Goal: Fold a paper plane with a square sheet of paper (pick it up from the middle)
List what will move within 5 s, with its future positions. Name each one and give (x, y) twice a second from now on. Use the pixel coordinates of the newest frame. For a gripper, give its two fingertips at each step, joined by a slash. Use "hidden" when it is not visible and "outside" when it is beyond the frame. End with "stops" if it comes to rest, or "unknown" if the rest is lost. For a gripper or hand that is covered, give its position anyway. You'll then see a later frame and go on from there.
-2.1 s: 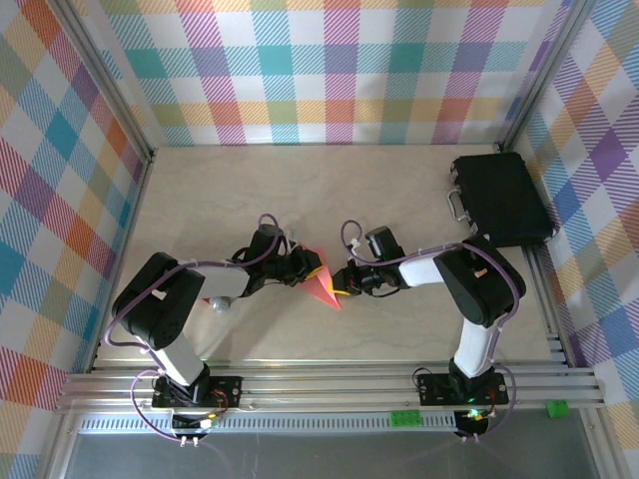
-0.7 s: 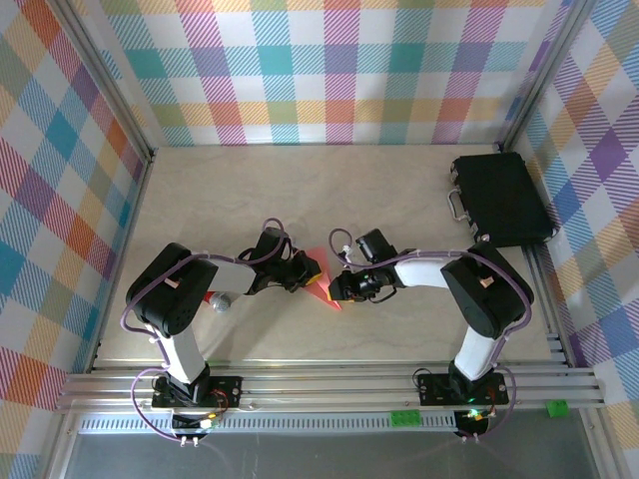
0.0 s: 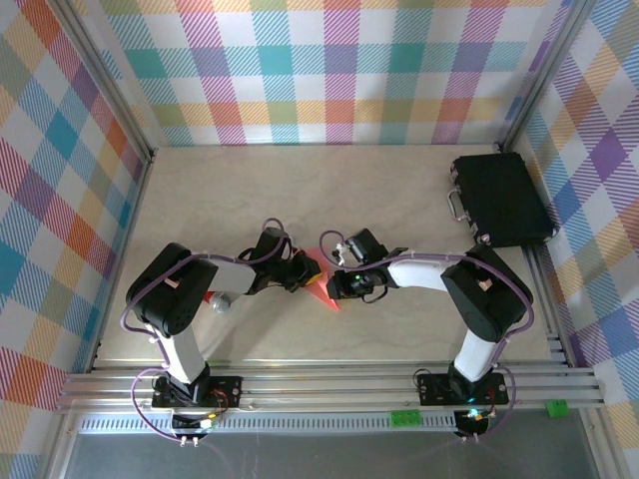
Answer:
robot's left gripper: (320, 274)/(322, 272) (320, 274)/(322, 272) (320, 274)/(322, 272) (320, 270)/(322, 268) (319, 271)/(321, 269) (318, 274)/(321, 271) (311, 286)/(316, 283) (310, 288)/(315, 284) (316, 278)/(320, 275) (329, 275)/(330, 274) (330, 275)/(330, 275)

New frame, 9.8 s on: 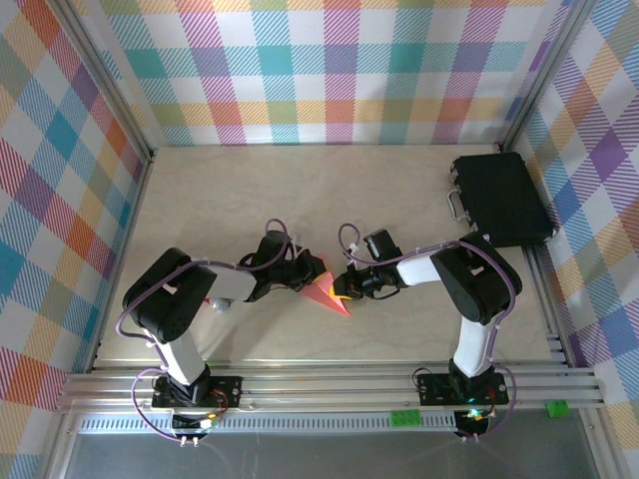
robot's left gripper: (327, 269)/(327, 269) (326, 277)/(326, 277) (325, 279)/(325, 279) (325, 279)/(325, 279) (325, 279)/(325, 279) (325, 279)/(326, 278) (329, 277)/(330, 275) (331, 290)/(332, 289) stops
robot's right gripper: (331, 294)/(331, 294) (331, 294)/(331, 294) (329, 292)/(334, 295) (336, 299)/(341, 302) (342, 306)/(344, 307) (343, 307)/(345, 308) (343, 308)/(345, 308) (343, 308)/(345, 308) (343, 307)/(346, 308) (345, 300)/(352, 301) (335, 297)/(345, 297)

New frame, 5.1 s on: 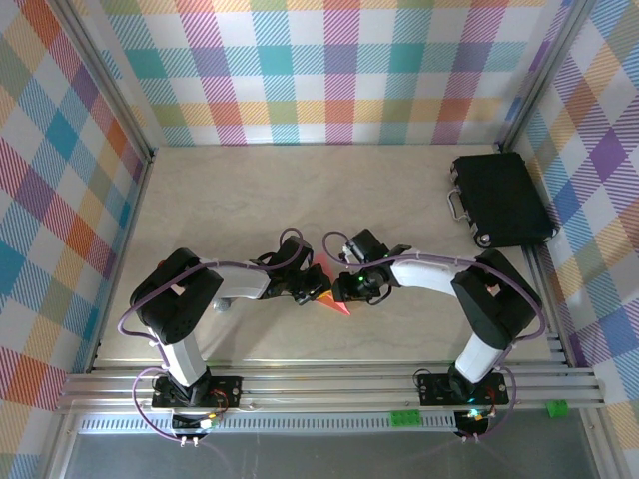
robot's left gripper: (330, 290)/(331, 289) (325, 285)/(328, 284) (315, 285)/(318, 282) (314, 287)/(318, 284) (330, 278)/(330, 278) stops
robot's right gripper: (335, 299)/(345, 298) (340, 300)/(346, 300) (342, 300)/(346, 300) (342, 300)/(346, 300) (342, 300)/(346, 300) (342, 300)/(346, 300) (336, 294)/(339, 294) (331, 294)/(331, 294) (333, 296)/(333, 296) (348, 314)/(349, 314) (345, 298)/(347, 298)

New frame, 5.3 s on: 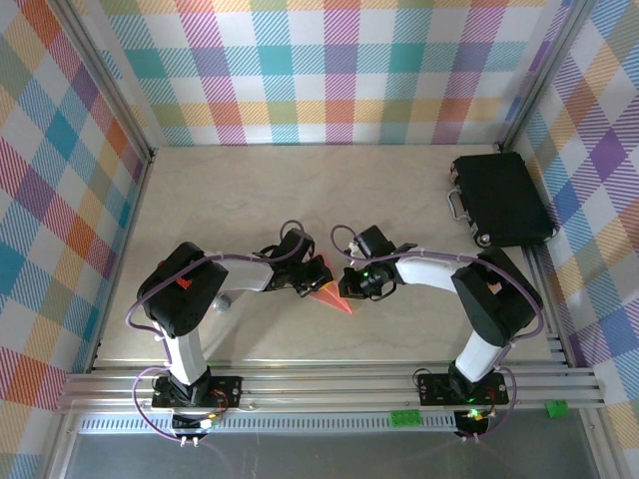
folded red paper: (323, 280) (323, 280) (321, 280) (319, 278) (319, 278) (321, 277) (321, 277) (319, 272) (319, 259) (316, 247) (320, 245)
robot's left gripper: (331, 281)/(331, 281) (331, 279)/(331, 279) (331, 285)/(331, 285) (313, 269)/(313, 269) (297, 256)/(297, 256) (272, 238)/(281, 233) (270, 272)/(282, 262) (276, 268)/(288, 258) (294, 262)/(305, 250) (319, 257)/(325, 251) (325, 251)/(326, 249)
robot's right gripper: (339, 296)/(340, 296) (340, 299)/(341, 300) (341, 300)/(342, 300) (341, 300)/(342, 300) (340, 299)/(341, 299) (332, 275)/(343, 276) (326, 268)/(337, 269) (326, 270)/(327, 270) (325, 246)/(326, 246) (324, 236)/(325, 237) (331, 236)/(331, 237)

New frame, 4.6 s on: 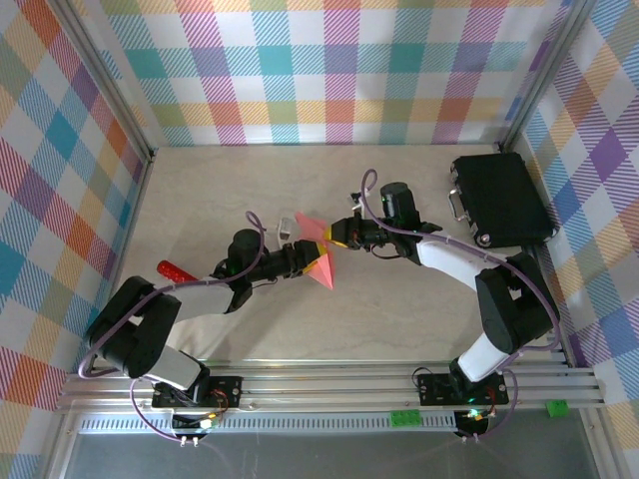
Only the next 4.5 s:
folded red paper: (316, 246) (321, 244) (291, 240) (273, 239) (284, 244) (300, 259) (311, 262) stops
robot's left gripper: (322, 256)/(326, 251) (325, 250)/(326, 250) (314, 248)/(314, 248) (273, 250)/(273, 250) (288, 256)/(290, 258) (300, 265)/(305, 269) (310, 279)/(320, 284) (294, 277)/(309, 276) (297, 269)/(304, 268) (300, 272)/(306, 269)
robot's right gripper: (325, 236)/(325, 236) (331, 235)/(331, 236) (347, 231)/(363, 237) (381, 239)/(401, 247) (401, 243)/(422, 253) (409, 244)/(430, 256) (403, 245)/(426, 257) (387, 250)/(409, 262) (374, 253)/(394, 264) (360, 261)/(374, 272)

